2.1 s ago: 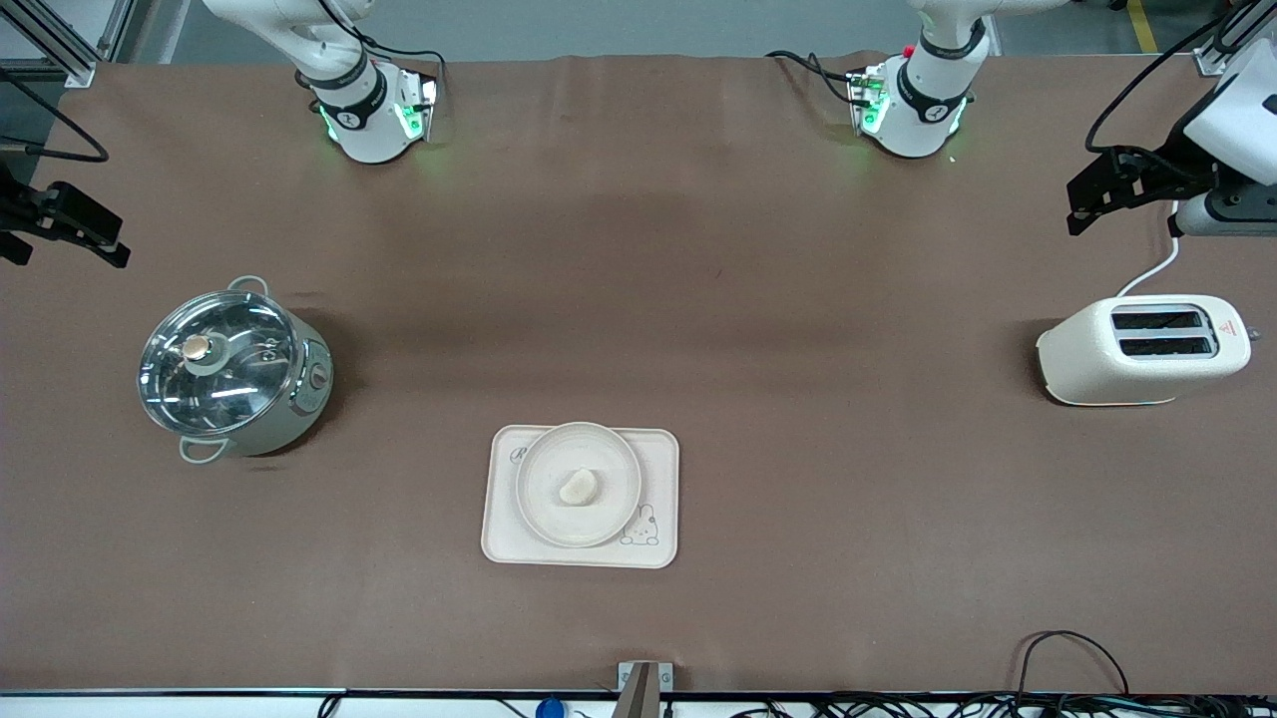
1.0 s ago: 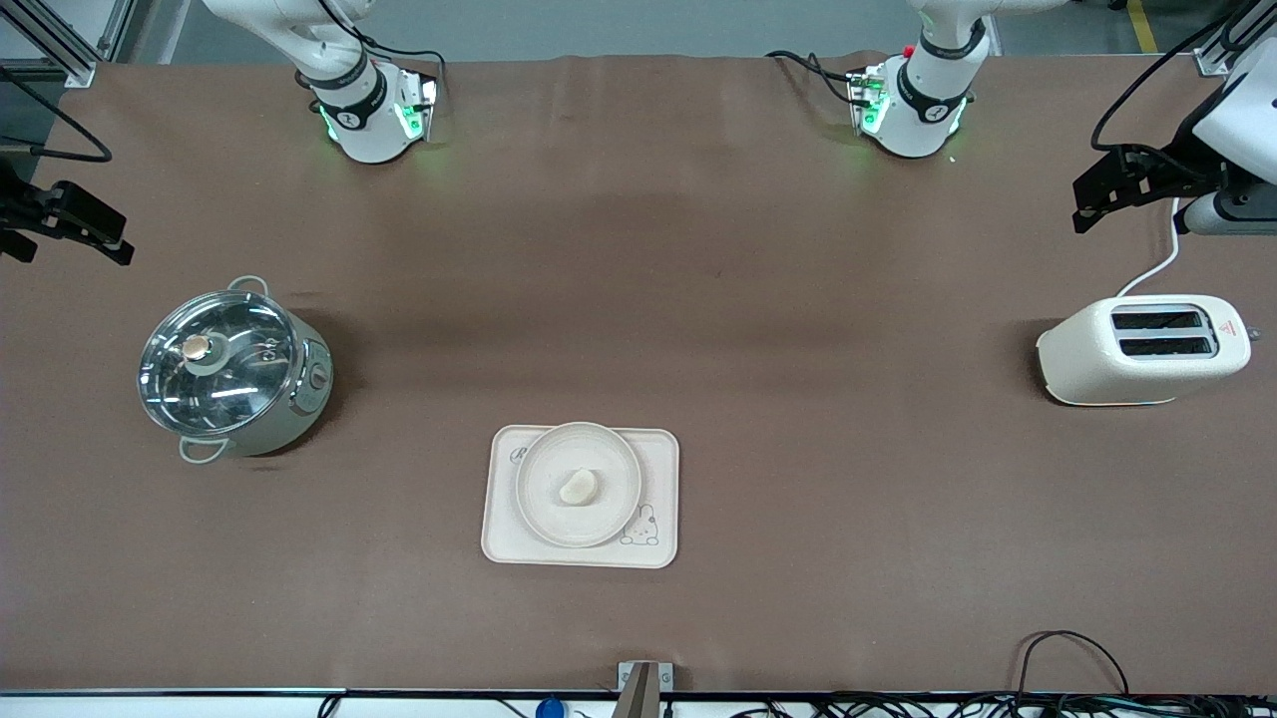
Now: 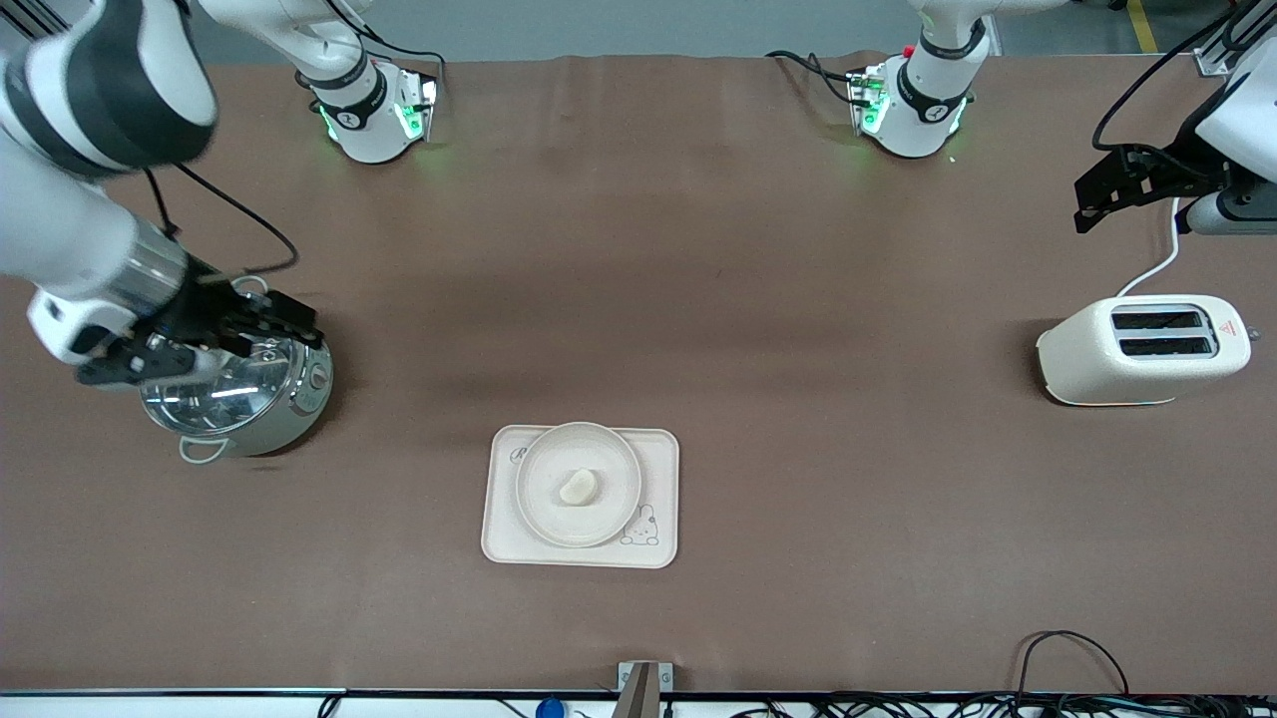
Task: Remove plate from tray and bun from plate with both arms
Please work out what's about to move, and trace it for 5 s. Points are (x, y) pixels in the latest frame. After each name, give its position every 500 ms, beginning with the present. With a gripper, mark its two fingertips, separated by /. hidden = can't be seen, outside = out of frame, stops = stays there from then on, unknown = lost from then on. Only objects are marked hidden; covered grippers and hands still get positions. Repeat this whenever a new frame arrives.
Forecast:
round cream plate: (579, 485) (579, 485) (579, 485) (579, 485) (579, 485) (584, 485) (600, 475) (604, 420) (571, 365) (582, 356) (586, 354)
small white bun: (579, 487) (579, 487) (579, 487) (579, 487) (579, 487) (584, 487) (601, 477) (605, 424) (571, 367) (583, 358) (589, 356)
robot's right gripper: (250, 349)/(316, 341) (395, 409)/(454, 408) (487, 445)/(537, 447) (501, 464)/(542, 467) (508, 472)/(537, 475) (522, 476)/(524, 476) (547, 470)/(549, 470) (544, 406)/(546, 406) (513, 362)/(515, 362) (526, 353)/(528, 353) (515, 354)/(536, 353)

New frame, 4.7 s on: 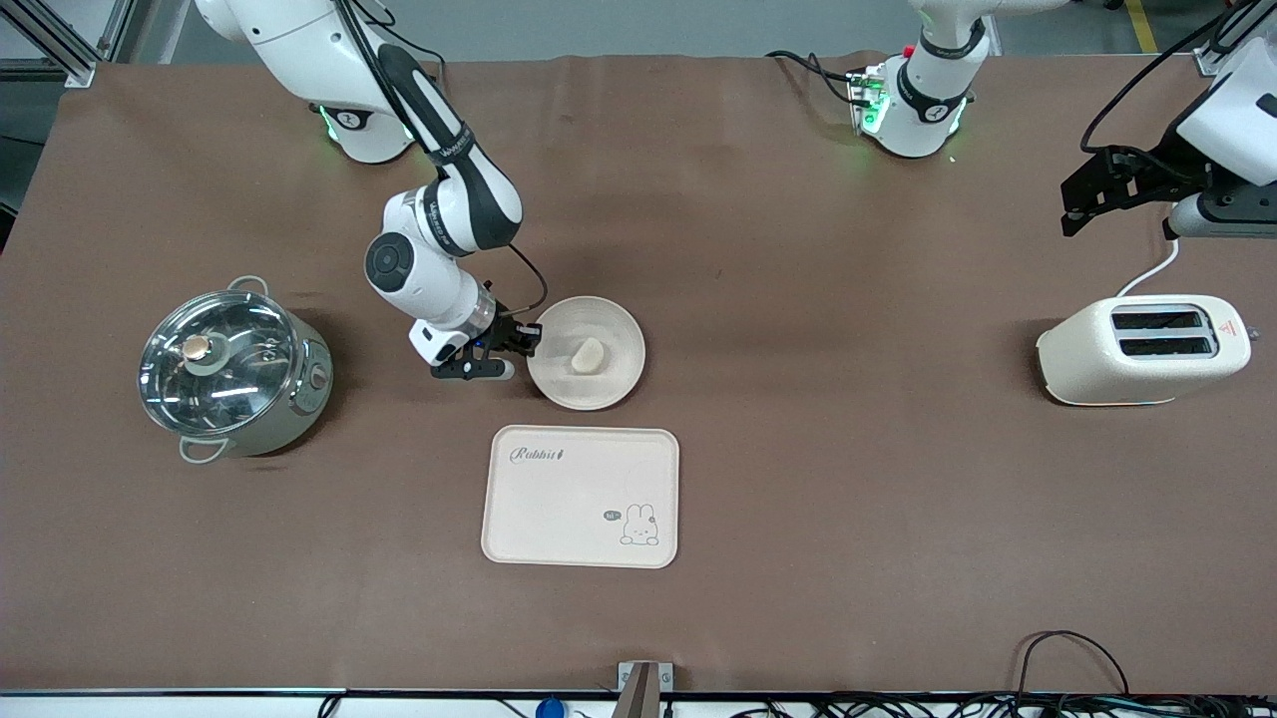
small white bun: (589, 355) (589, 357) (589, 357) (589, 357) hidden hidden hidden hidden hidden (776, 453) (866, 475)
robot's left gripper: (1068, 229)/(1162, 232) (1021, 240)/(1111, 249) (778, 328)/(850, 336) (630, 342)/(690, 342) (576, 342)/(629, 343) (561, 344)/(607, 345) (567, 353)/(606, 355) (577, 357)/(596, 358) (580, 361)/(587, 361) (734, 427)/(742, 426) (876, 470)/(883, 468)
robot's right gripper: (528, 352)/(530, 351) (505, 357)/(538, 356) (397, 377)/(444, 377) (147, 344)/(214, 340) outside/(37, 283) outside/(68, 274) outside/(84, 273) outside/(88, 271) (2, 269)/(94, 267) stops

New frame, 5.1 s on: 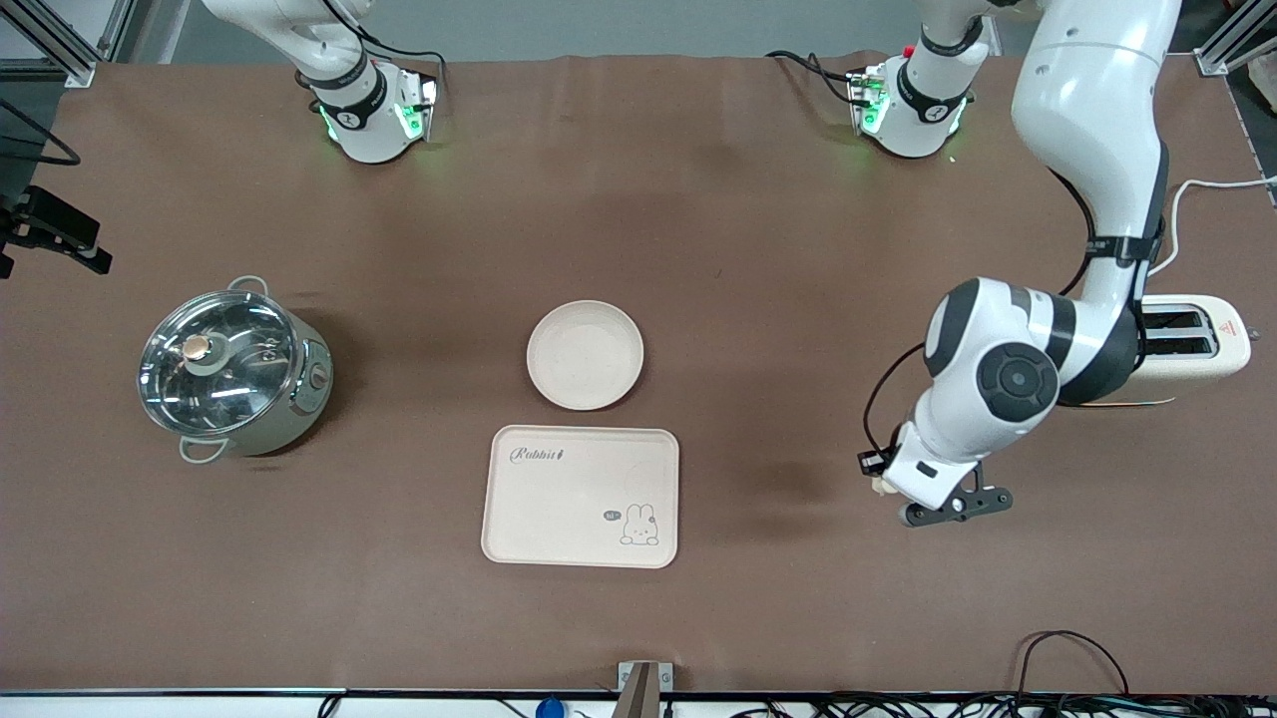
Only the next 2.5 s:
small white bun: (886, 481) (918, 490) stops
robot's left gripper: (884, 473)/(892, 472) (910, 489)/(919, 488) (894, 496)/(931, 490) (969, 486)/(1036, 478) (1107, 364)/(1198, 358) (1107, 235)/(1201, 232)

